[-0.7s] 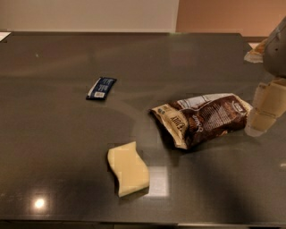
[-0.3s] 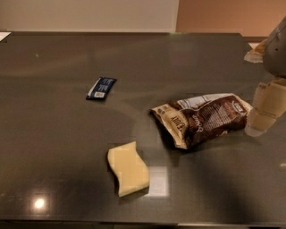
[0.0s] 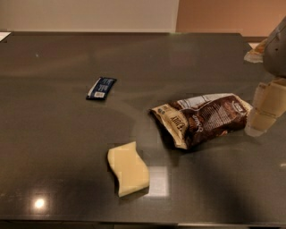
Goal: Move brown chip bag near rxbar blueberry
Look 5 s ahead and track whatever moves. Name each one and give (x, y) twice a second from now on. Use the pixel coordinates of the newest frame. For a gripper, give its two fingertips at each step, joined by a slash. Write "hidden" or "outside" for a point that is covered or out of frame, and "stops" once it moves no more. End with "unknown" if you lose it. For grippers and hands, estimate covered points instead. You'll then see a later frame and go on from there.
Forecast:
brown chip bag: (207, 119) (207, 119) (207, 119) (207, 119) (207, 119) (207, 119) (206, 116) (204, 112) (197, 103) (186, 91) (174, 77)
robot gripper: (252, 133)/(246, 59) (244, 128)/(237, 62) (241, 127)/(232, 66) (239, 130)/(230, 72) (240, 134)/(230, 77) (236, 130)/(229, 89) (233, 121)/(228, 93) (229, 109)/(227, 95) (221, 96)/(219, 87) (210, 83)/(208, 74) (199, 71)/(198, 62)

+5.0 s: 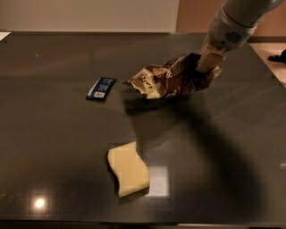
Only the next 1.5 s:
brown chip bag: (174, 77) (166, 74) (157, 71) (151, 69)
robot gripper: (199, 71)/(198, 62) (189, 68)/(188, 59) (179, 65)/(178, 57) (172, 63)/(172, 55)

